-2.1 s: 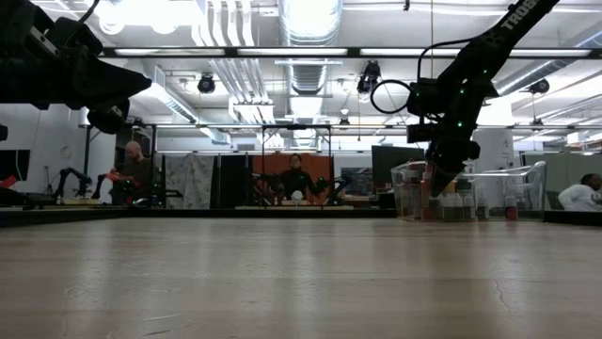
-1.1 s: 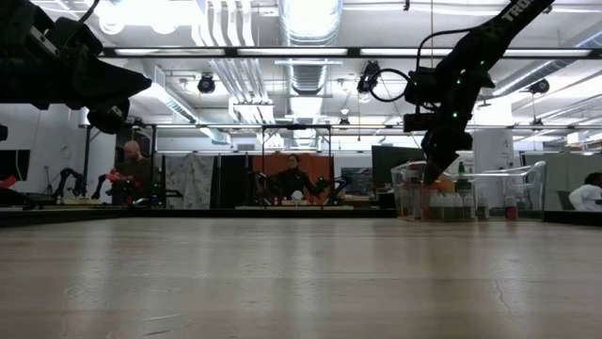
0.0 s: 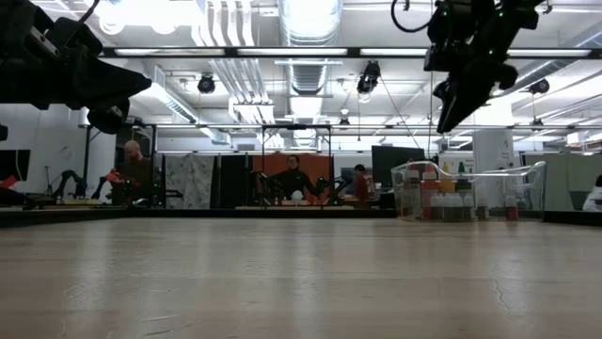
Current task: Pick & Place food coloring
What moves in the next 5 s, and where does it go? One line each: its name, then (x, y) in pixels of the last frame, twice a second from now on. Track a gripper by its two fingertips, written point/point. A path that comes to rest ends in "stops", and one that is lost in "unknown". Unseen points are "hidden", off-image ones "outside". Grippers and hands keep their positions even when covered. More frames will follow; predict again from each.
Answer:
right gripper: (437, 132)/(442, 133) (457, 124)/(474, 121) outside outside outside outside outside outside outside (576, 217)/(600, 209) (594, 213)/(600, 208)

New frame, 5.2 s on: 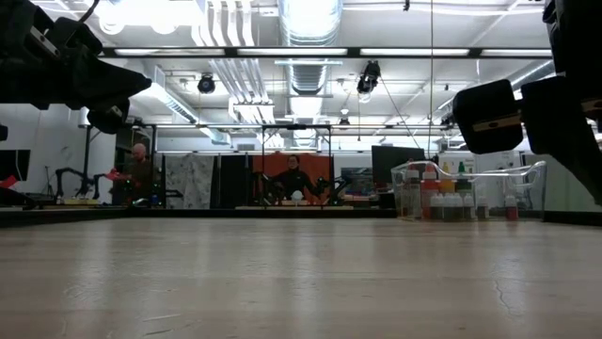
small white-capped food coloring bottle: hidden hidden hidden hidden (410, 131) (396, 128) (378, 125) (379, 126) (413, 140) (434, 159) (432, 168)
right gripper: (600, 212)/(600, 208) (600, 202)/(600, 198) (600, 192)/(600, 187) (509, 161)/(514, 156) (416, 130)/(426, 125) (385, 121)/(395, 118) (369, 118)/(378, 117) (372, 118)/(379, 119) (407, 133)/(414, 134) (427, 153)/(435, 153) (425, 163)/(433, 166)

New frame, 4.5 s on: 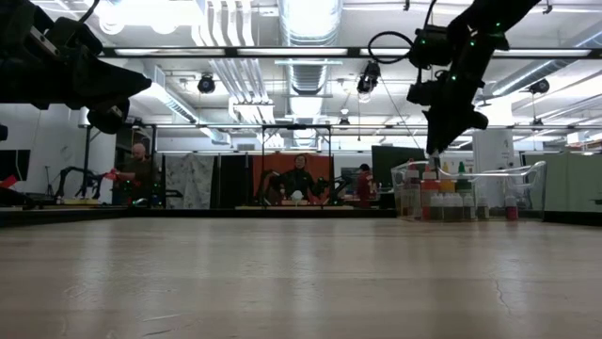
small white-capped food coloring bottle: (434, 159) (432, 168) (435, 180) (432, 192) (431, 195) (433, 202) (432, 202) (432, 202) (432, 204) (433, 208) (434, 212)
right gripper: (427, 153)/(435, 153) (425, 163)/(433, 166) (429, 173)/(436, 175) (426, 186)/(433, 188) (425, 189)/(432, 191) (427, 193)/(435, 195) (427, 193)/(435, 195) (426, 193)/(435, 195) (426, 190)/(435, 192) (427, 183)/(435, 185) (428, 176)/(435, 178)

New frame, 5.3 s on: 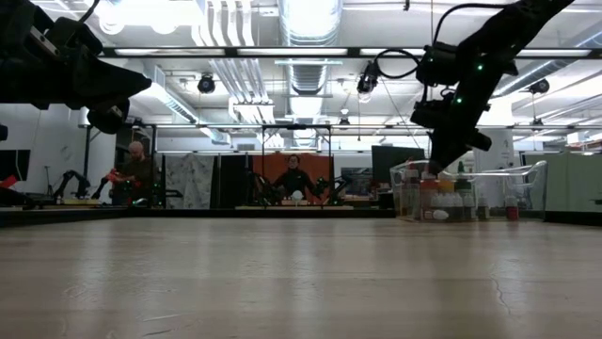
right gripper: (429, 172)/(435, 174) (417, 150)/(422, 153) (397, 107)/(401, 110) (375, 59)/(377, 61) (371, 10)/(375, 10) outside outside outside (460, 13)/(461, 17) (471, 29)/(472, 34) (478, 38)/(479, 43)

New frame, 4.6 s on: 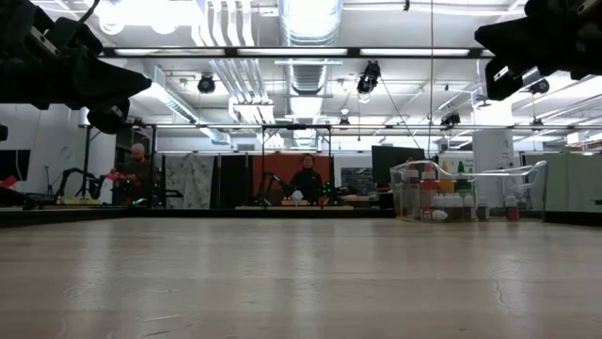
right gripper: (474, 33)/(475, 38) (479, 40)/(480, 45) (481, 48)/(481, 53) (483, 50)/(484, 55) (488, 59)/(489, 64) (488, 72)/(489, 77) stops

